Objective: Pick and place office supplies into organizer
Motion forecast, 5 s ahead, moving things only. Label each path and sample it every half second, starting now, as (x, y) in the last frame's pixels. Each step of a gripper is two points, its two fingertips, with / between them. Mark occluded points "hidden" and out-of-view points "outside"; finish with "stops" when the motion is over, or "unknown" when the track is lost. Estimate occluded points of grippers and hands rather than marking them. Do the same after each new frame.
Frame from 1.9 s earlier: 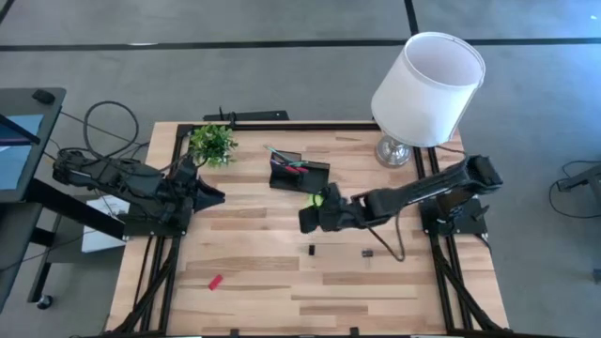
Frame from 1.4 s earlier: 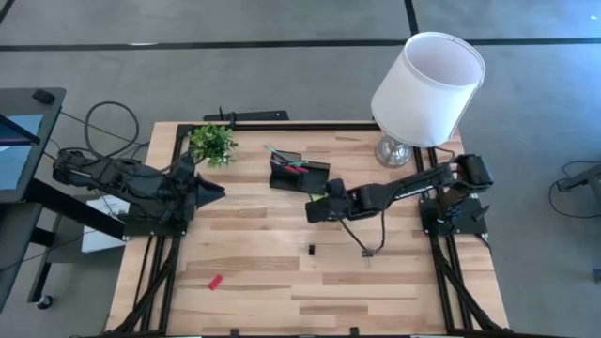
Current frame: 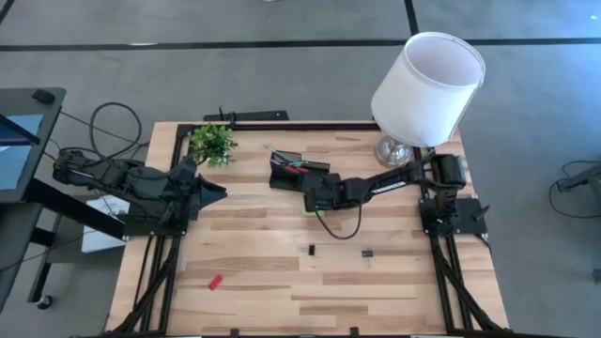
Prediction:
green sticky note pad: (314, 206) (306, 212) (304, 213) (300, 215) (291, 222) (286, 220) (286, 219) (285, 219) (279, 218) (277, 223) (275, 229)
black desk organizer: (299, 175) (299, 175) (299, 175) (299, 175) (299, 175) (299, 175) (299, 175) (299, 175) (298, 176) (294, 181) (291, 186)
robot's right gripper: (321, 204)/(328, 204) (311, 207)/(318, 206) (310, 207)/(317, 205) (303, 213)/(309, 212) (299, 214)/(299, 214) (291, 203)/(291, 203) (275, 222)/(278, 218) (286, 222)/(288, 209) (285, 225)/(287, 214) (283, 235)/(283, 235) (278, 223)/(278, 221)

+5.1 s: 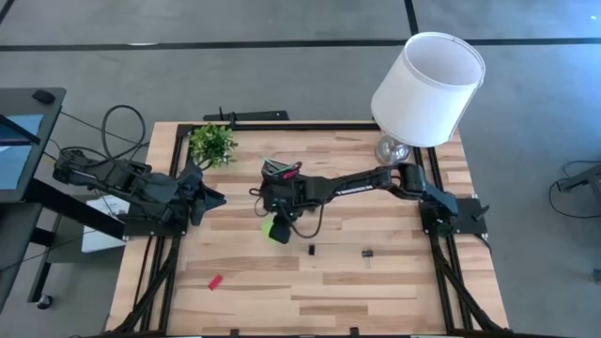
green sticky note pad: (274, 230) (274, 230) (273, 231) (271, 232) (272, 233) hidden hidden (303, 193) (306, 194) hidden hidden
robot's left gripper: (225, 197)/(227, 202) (225, 198)/(226, 203) (225, 196)/(227, 201) (225, 196)/(226, 201) (224, 196)/(226, 202) (224, 197)/(226, 202) (224, 199)/(226, 204) (224, 199)/(226, 204) (224, 199)/(226, 204) (219, 227)/(220, 231) (198, 275)/(200, 280)
robot's right gripper: (275, 226)/(276, 223) (275, 242)/(273, 227) (272, 236)/(271, 220) (273, 237)/(273, 222) (278, 242)/(278, 237) (284, 215)/(284, 214) (305, 188)/(305, 187) (300, 188)/(304, 185) (308, 196)/(317, 188) (298, 200)/(308, 194) (292, 219)/(299, 212)

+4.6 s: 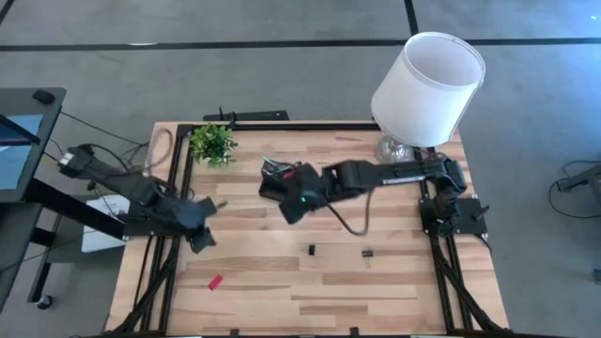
robot's left gripper: (214, 239)/(216, 243) (201, 281)/(203, 287) (208, 276)/(212, 286) (214, 273)/(218, 283) (212, 275)/(218, 285) (212, 268)/(213, 280) (210, 277)/(200, 289) (218, 276)/(204, 291) (222, 271)/(208, 286) (221, 274)/(209, 287) (221, 279)/(210, 293)
robot's right gripper: (293, 204)/(302, 198) (291, 219)/(299, 211) (290, 223)/(297, 216) (291, 225)/(297, 218) (290, 221)/(296, 215) (290, 218)/(296, 212) (291, 225)/(297, 219) stops

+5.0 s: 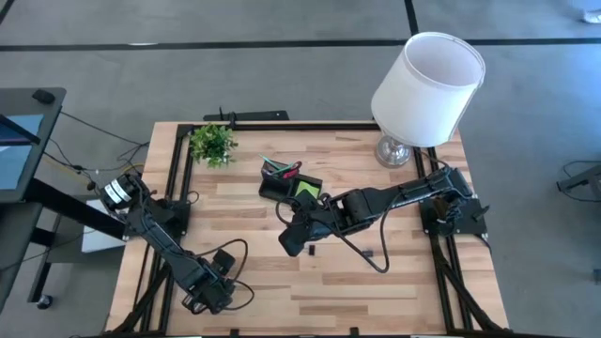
robot's left gripper: (221, 279)/(210, 293) (225, 276)/(216, 291) (220, 276)/(212, 292) (216, 275)/(209, 289) (218, 277)/(214, 285) (229, 269)/(226, 277) (205, 269)/(198, 279) (211, 268)/(199, 279) (218, 269)/(205, 279) (221, 269)/(208, 279) (224, 270)/(211, 279)

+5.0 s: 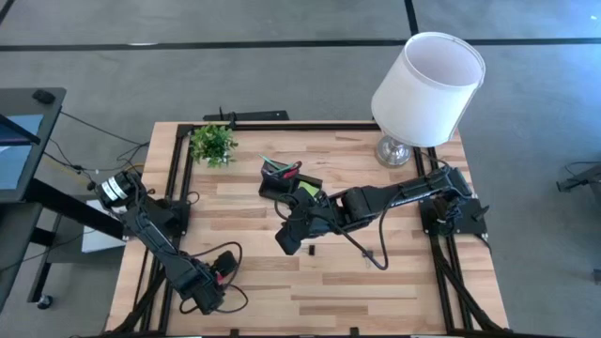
red eraser: (217, 280) (217, 280) (219, 280) hidden hidden hidden hidden hidden hidden hidden (277, 184)
robot's left gripper: (224, 270)/(211, 279) (224, 273)/(211, 280) (212, 280)/(207, 284) (216, 287)/(209, 298) (220, 278)/(219, 292) (219, 276)/(220, 288) (220, 273)/(221, 276) (234, 265)/(234, 269) (250, 243)/(250, 247) (270, 197)/(271, 200) (272, 182)/(273, 185)
robot's right gripper: (282, 224)/(288, 218) (282, 227)/(288, 221) (282, 226)/(288, 220) (282, 226)/(288, 220) (282, 226)/(288, 220) (282, 226)/(288, 220) (282, 226)/(288, 220) (282, 226)/(288, 220) (295, 221)/(301, 216) (326, 232)/(333, 229) (327, 231)/(334, 229)

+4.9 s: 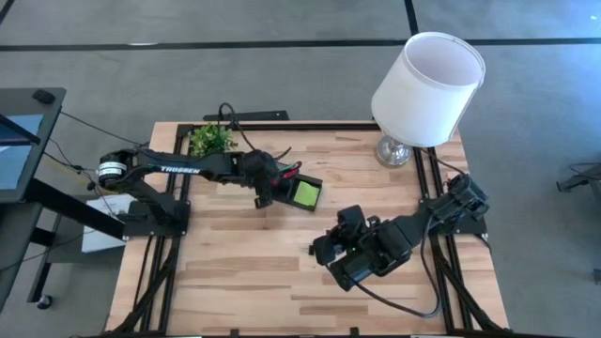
robot's left gripper: (272, 180)/(273, 184) (272, 180)/(274, 188) (272, 195)/(274, 204) (281, 232)/(279, 244) (307, 245)/(304, 261) (313, 241)/(310, 256) (313, 239)/(310, 254) (315, 239)/(313, 255) (313, 237)/(312, 251) (311, 238)/(311, 246) (294, 206)/(296, 214)
robot's right gripper: (327, 232)/(334, 230) (326, 230)/(333, 227) (329, 247)/(336, 244) (340, 280)/(347, 278) (328, 271)/(335, 269) (313, 234)/(319, 230) (305, 224)/(312, 219) (304, 224)/(310, 220) (304, 226)/(311, 221) (305, 227)/(311, 222) (306, 233)/(313, 228)

